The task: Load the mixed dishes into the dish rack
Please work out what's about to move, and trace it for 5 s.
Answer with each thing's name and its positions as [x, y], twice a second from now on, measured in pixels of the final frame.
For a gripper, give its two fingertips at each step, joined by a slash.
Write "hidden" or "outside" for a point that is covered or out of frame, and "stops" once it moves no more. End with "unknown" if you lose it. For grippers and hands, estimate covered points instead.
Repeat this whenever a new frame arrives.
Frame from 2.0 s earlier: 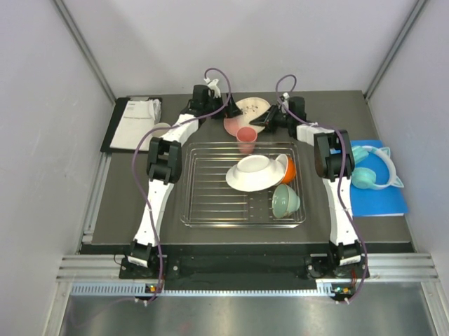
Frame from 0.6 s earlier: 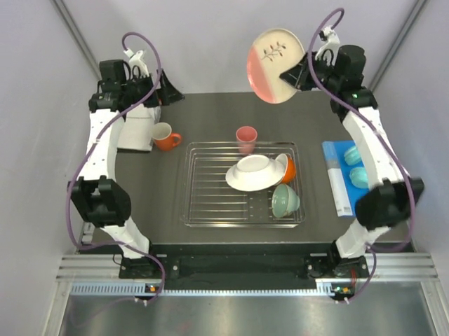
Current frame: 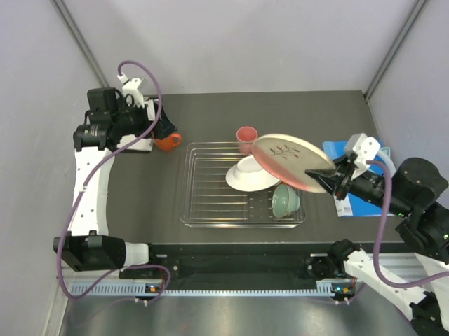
pink and cream plate: [293, 163] [283, 175] [259, 191] [258, 208] [257, 201] stops
robot's left gripper: [155, 125]/[176, 128] [155, 139]/[177, 140] [154, 147]/[176, 149] [154, 150]/[176, 151] [155, 151]/[176, 153] [155, 152]/[177, 154] [155, 153]/[176, 154] [155, 153]/[176, 154] [155, 153]/[176, 154] [154, 153]/[176, 154] [160, 153]/[180, 155]
robot's right gripper: [306, 167]/[308, 164] [300, 174]/[302, 171] [259, 193]/[260, 189] [265, 208]/[265, 205] [264, 200]/[264, 198] [262, 197]/[262, 195] [261, 198]/[262, 196] [261, 196]/[262, 194] [263, 201]/[270, 185] [265, 200]/[280, 175] [248, 180]/[266, 154]

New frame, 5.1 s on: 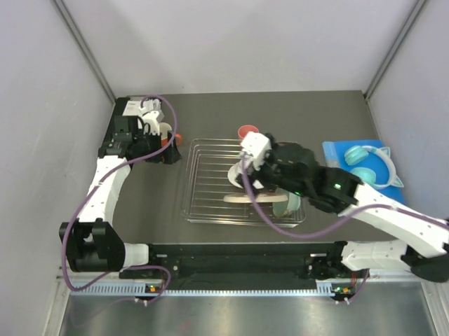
pink and cream plate: [255, 198] [255, 198] [255, 198] [255, 198] [255, 198] [255, 198] [255, 198] [255, 199] [256, 204] [255, 209] [255, 209]
wire dish rack: [244, 183] [244, 183] [244, 183] [244, 183] [244, 183] [244, 183] [244, 183] [244, 183] [244, 188] [243, 192] [243, 192]
white wide-rimmed bowl: [257, 171] [257, 171] [257, 171] [257, 171] [257, 171] [257, 171] [257, 171] [257, 172] [257, 176] [256, 181] [256, 181]
orange bowl: hidden [287, 169] [287, 169] [287, 169] [287, 169] [287, 169] [287, 169] [287, 169] [288, 174] [287, 178] [287, 178]
green bowl: [286, 200] [286, 200] [286, 200] [286, 200] [286, 200] [286, 200] [286, 200] [286, 201] [287, 206] [286, 211] [286, 211]
robot's left gripper: [161, 155]/[181, 157] [164, 170]/[184, 171] [179, 180]/[198, 186] [184, 182]/[201, 190] [189, 155]/[207, 167] [191, 159]/[197, 162] [189, 169]/[194, 173] [186, 183]/[191, 187] [186, 191]/[189, 192] [180, 191]/[191, 200] [175, 182]/[190, 193]
robot's right gripper: [239, 179]/[256, 153] [206, 188]/[219, 164] [223, 170]/[240, 151] [233, 132]/[254, 119] [234, 135]/[255, 125] [239, 137]/[260, 128] [235, 136]/[255, 127] [230, 131]/[249, 123] [229, 136]/[248, 129] [230, 139]/[249, 132] [234, 134]/[234, 134]

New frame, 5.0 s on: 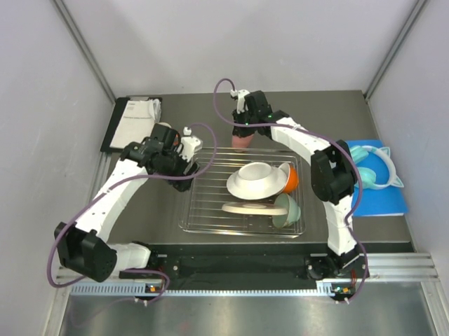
pink cup: [242, 138] [228, 123] [217, 116] [213, 114] [208, 116] [204, 118] [192, 146] [203, 176] [206, 175] [209, 170] [211, 170]
robot's left gripper: [174, 176]/[189, 188] [159, 129]/[183, 137] [176, 111]/[177, 100] [198, 119]/[199, 113] [205, 122]/[210, 119] [201, 123]/[208, 121] [184, 142]/[197, 148] [196, 173]/[208, 183] [199, 171]/[210, 182] [202, 166]/[214, 177] [202, 160]/[218, 175]
robot's right gripper: [234, 134]/[234, 134] [225, 117]/[225, 117] [227, 106]/[227, 106] [223, 104]/[223, 104] [218, 106]/[218, 106] [219, 108]/[213, 115] [282, 100]/[282, 107] [281, 107]/[286, 111] [280, 110]/[286, 115] [280, 113]/[285, 118] [280, 116]/[285, 121]

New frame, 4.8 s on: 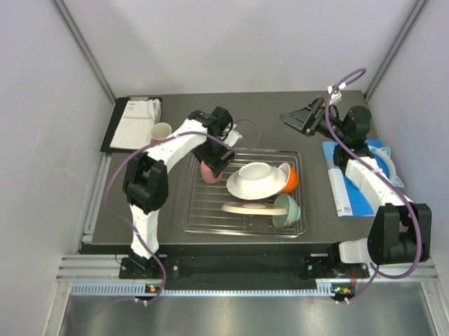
orange mug: [165, 137] [165, 137] [165, 137] [165, 137] [165, 138] [162, 131] [154, 108] [177, 121] [196, 135] [198, 139] [202, 143]
robot's left gripper: [203, 164]/[216, 177] [200, 156]/[216, 172] [154, 110]/[179, 122] [149, 130]/[170, 137] [155, 132]/[172, 139] [168, 142]/[169, 142] [165, 127]/[167, 127] [182, 132]/[183, 134] [194, 134]/[194, 134] [197, 138]/[197, 138] [203, 145]/[203, 144]
robot's right gripper: [280, 116]/[285, 121] [279, 116]/[285, 121] [279, 121]/[286, 126] [279, 127]/[290, 130] [279, 127]/[291, 131] [275, 128]/[288, 131] [255, 129]/[267, 129] [229, 157]/[244, 143] [234, 168]/[245, 154] [214, 166]/[222, 150] [201, 159]/[210, 142]

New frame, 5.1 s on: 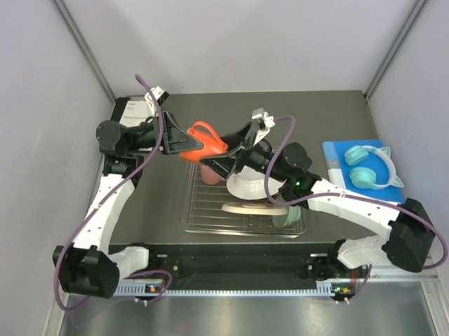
orange mug: [203, 144] [202, 143] [202, 147] [209, 155] [201, 171] [207, 187] [206, 193] [208, 197] stops
robot's left gripper: [204, 144]/[203, 144] [203, 143]/[203, 143] [208, 146]/[205, 143] [171, 132]/[171, 130] [146, 143]/[151, 139] [142, 160]/[157, 160] [141, 163]/[158, 164] [141, 167]/[158, 167] stops
robot's right gripper: [200, 158]/[209, 142] [197, 152]/[203, 141] [197, 156]/[205, 146] [205, 160]/[216, 154] [195, 176]/[211, 163] [201, 192]/[215, 177] [200, 201]/[213, 186] [204, 204]/[216, 190] [204, 204]/[216, 190] [206, 205]/[221, 186] [195, 177]/[214, 157]

